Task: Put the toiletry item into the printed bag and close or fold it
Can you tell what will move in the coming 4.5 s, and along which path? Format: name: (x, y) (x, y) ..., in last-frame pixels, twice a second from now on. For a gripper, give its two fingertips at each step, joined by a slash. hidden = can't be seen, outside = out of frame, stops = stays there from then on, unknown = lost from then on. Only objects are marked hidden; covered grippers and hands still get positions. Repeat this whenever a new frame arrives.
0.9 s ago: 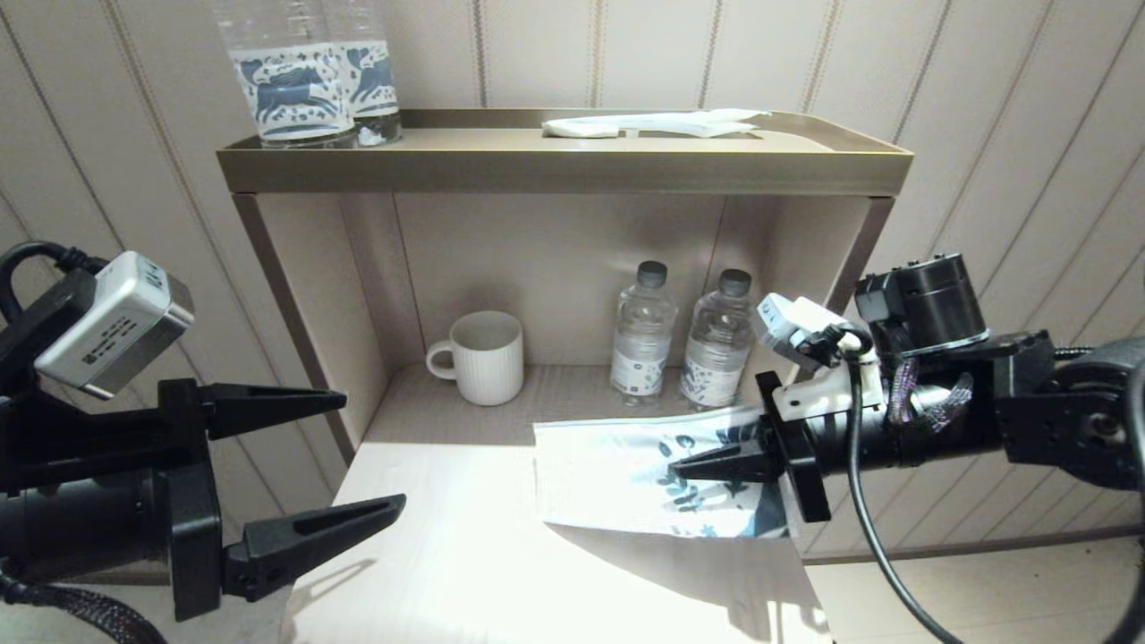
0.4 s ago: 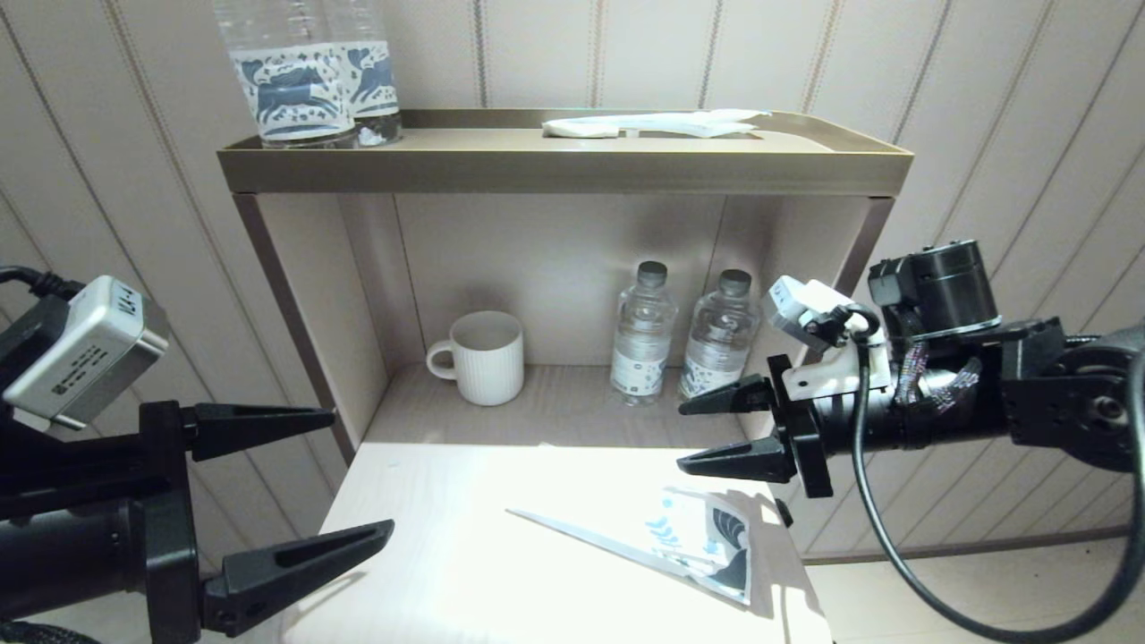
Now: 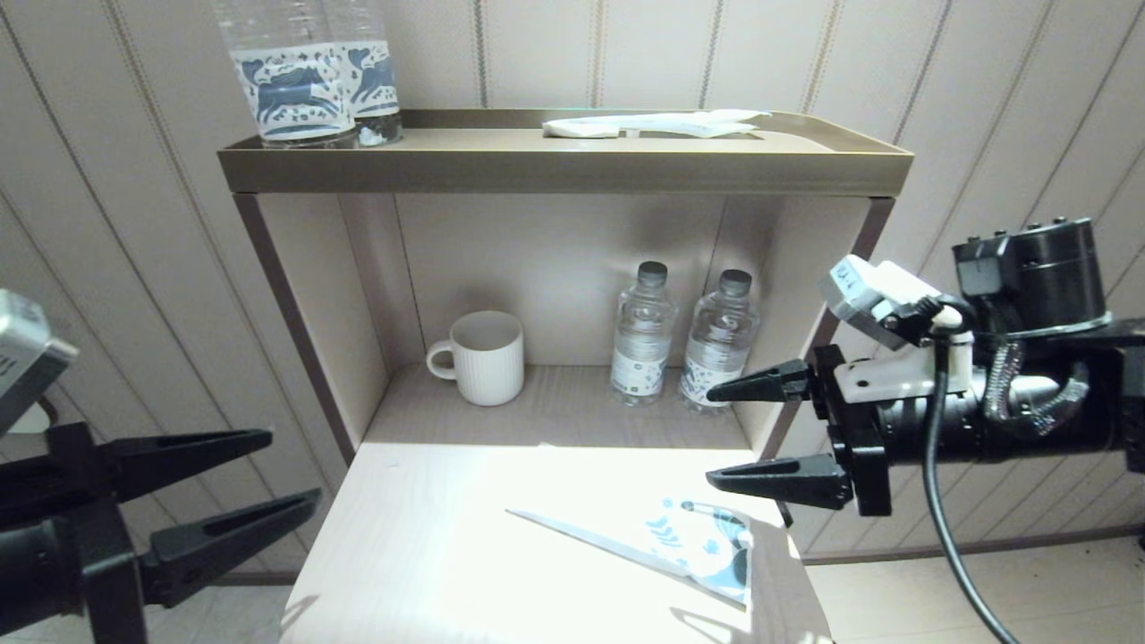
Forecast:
robot's left gripper: (274, 447)/(324, 509) outside outside outside outside outside outside stops
robot's right gripper: (710, 479)/(712, 395) (917, 580)/(923, 473) outside outside outside outside outside outside stops

